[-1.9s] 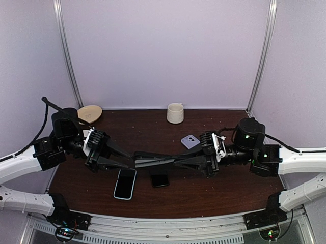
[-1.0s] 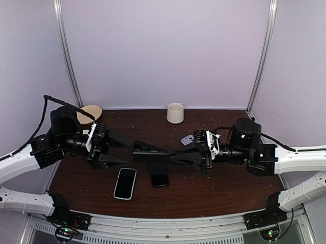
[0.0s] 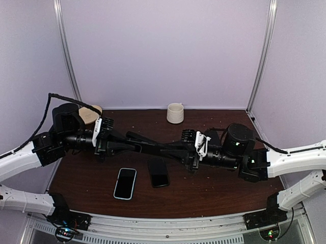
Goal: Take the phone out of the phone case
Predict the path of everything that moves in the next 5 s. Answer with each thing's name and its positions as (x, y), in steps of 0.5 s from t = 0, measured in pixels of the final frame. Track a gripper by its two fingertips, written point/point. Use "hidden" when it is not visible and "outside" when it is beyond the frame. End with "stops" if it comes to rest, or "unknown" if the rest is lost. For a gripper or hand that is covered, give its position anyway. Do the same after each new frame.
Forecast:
black phone case: (150, 146) (149, 146) (152, 147) (152, 148) (152, 148) (150, 161) (147, 172) (146, 177) stops
black phone: (149, 147) (149, 147) (151, 148) (151, 149) (151, 149) (149, 162) (146, 172) (145, 176) stops
robot's left gripper: (136, 145)/(135, 149) (137, 146)/(135, 156) (131, 146)/(128, 158) (130, 147)/(128, 155) (132, 147)/(131, 150) (134, 161)/(133, 164) (133, 172)/(133, 175) (134, 176)/(133, 178) stops
robot's right gripper: (161, 148)/(162, 146) (162, 149)/(162, 147) (167, 149)/(167, 147) (165, 150)/(165, 148) (163, 150)/(163, 147) (174, 154)/(178, 129) (163, 163)/(168, 140) (148, 177)/(153, 155) (140, 178)/(145, 159) (140, 177)/(143, 161) (141, 174)/(144, 162)

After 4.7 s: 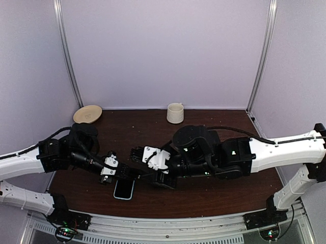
black phone case: (146, 177) (146, 178) (146, 179) (146, 178) (146, 176) (146, 174) (146, 170) (147, 164) (155, 157) (171, 154) (205, 146)
black phone: (145, 177) (144, 178) (144, 179) (143, 178) (143, 177) (143, 175) (142, 171) (141, 166) (138, 157) (132, 143) (130, 139)
robot's left gripper: (135, 176)/(134, 179) (134, 177)/(134, 180) (132, 180)/(132, 183) (133, 179)/(132, 182) (133, 179)/(133, 182) (132, 175)/(132, 177) (131, 168)/(131, 170) (131, 162)/(131, 165) (128, 154)/(128, 156) (123, 143)/(124, 145) (121, 139)/(122, 141)
robot's right gripper: (141, 176)/(144, 161) (140, 175)/(142, 165) (138, 179)/(140, 171) (139, 175)/(141, 169) (139, 177)/(141, 172) (139, 173)/(140, 171) (139, 166)/(140, 164) (142, 158)/(143, 156) (151, 153)/(152, 152) (165, 148)/(166, 147) (210, 132)/(212, 132)

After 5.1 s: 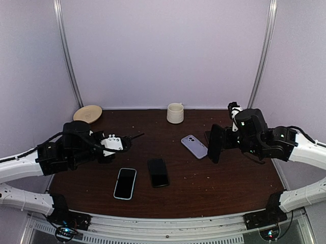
black phone case: (215, 143) (221, 156) (222, 160) (223, 163) stops
black phone: (129, 138) (129, 138) (130, 138) (130, 137) (129, 126) (140, 128) (145, 130) (147, 131) (147, 130) (147, 131) (152, 133)
robot's left gripper: (121, 139)/(122, 141) (121, 139)/(122, 141) (122, 139)/(122, 141) (122, 138)/(122, 141) (121, 125)/(122, 127) (132, 127)/(133, 127) (140, 129)/(141, 129) stops
robot's right gripper: (221, 133)/(223, 133) (231, 147)/(232, 147) (229, 147)/(232, 150) (233, 135)/(247, 142) (208, 125)/(226, 121) (171, 136)/(187, 117) (150, 146)/(163, 121) (145, 143)/(159, 120) (146, 138)/(157, 121) stops

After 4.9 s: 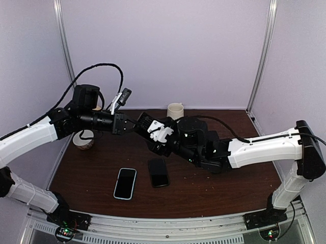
black phone: (147, 131) (163, 140) (172, 142) (176, 148) (178, 148) (179, 143) (179, 142) (179, 142) (179, 142) hidden hidden
robot's left gripper: (141, 126)/(142, 127) (135, 123)/(141, 126) (113, 117)/(130, 121) (110, 114)/(127, 119) (112, 115)/(128, 119) (113, 115)/(129, 120) (113, 115)/(129, 120) (104, 111)/(121, 117) (100, 112)/(118, 117) stops
robot's right gripper: (146, 138)/(157, 121) (160, 148)/(173, 135) (169, 144)/(183, 138) (167, 150)/(180, 145) (170, 150)/(183, 147) (173, 142)/(185, 139) (171, 140)/(185, 137) (163, 139)/(181, 136) (158, 162)/(178, 159) (153, 179)/(173, 176) (150, 180)/(170, 176)

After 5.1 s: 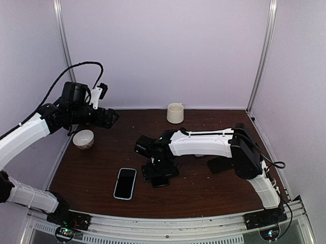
black phone in dark case: (158, 172) (158, 172) (162, 170) (163, 157) (161, 149) (159, 141) (156, 135) (154, 134) (150, 131) (146, 126) (148, 119)
robot's left gripper: (100, 112)/(118, 117) (101, 112)/(118, 117) (100, 113)/(118, 119) (115, 122)/(128, 126) (128, 126)/(136, 127) (136, 128)/(141, 126) (136, 129)/(141, 126) (136, 128)/(140, 125) (139, 124)/(140, 123) (132, 118)/(133, 117) (133, 111)/(132, 111)
robot's right gripper: (149, 180)/(170, 176) (152, 180)/(169, 176) (159, 179)/(175, 173) (162, 161)/(177, 152) (164, 158)/(178, 147) (158, 148)/(172, 136) (155, 145)/(169, 133) (151, 143)/(165, 131) (148, 144)/(165, 130) (166, 131)/(185, 125) (162, 138)/(169, 134)

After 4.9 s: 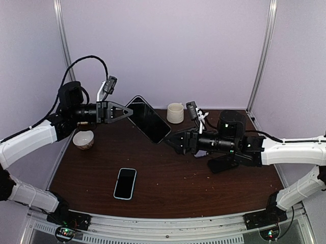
black phone in dark case: (148, 119) (146, 115) (144, 114) (141, 108) (139, 106) (137, 108) (151, 110) (172, 125) (181, 143) (179, 158) (173, 165)
robot's left gripper: (133, 112)/(133, 112) (131, 107)/(130, 108) (129, 106)/(128, 106) (124, 102)/(123, 102) (121, 100)/(121, 100) (121, 101)/(121, 101) (122, 103)/(120, 110) (123, 107)/(122, 117) (125, 111)/(126, 121) (134, 137)/(128, 155) (137, 154)/(130, 168)
robot's right gripper: (164, 139)/(172, 135) (157, 124)/(158, 123) (154, 124)/(156, 121) (149, 115)/(149, 114) (148, 110)/(148, 109) (148, 110)/(148, 110) (163, 109)/(163, 108) (185, 127)/(185, 126) (188, 144)/(188, 142) (188, 157)/(188, 155) (186, 163)/(185, 162)

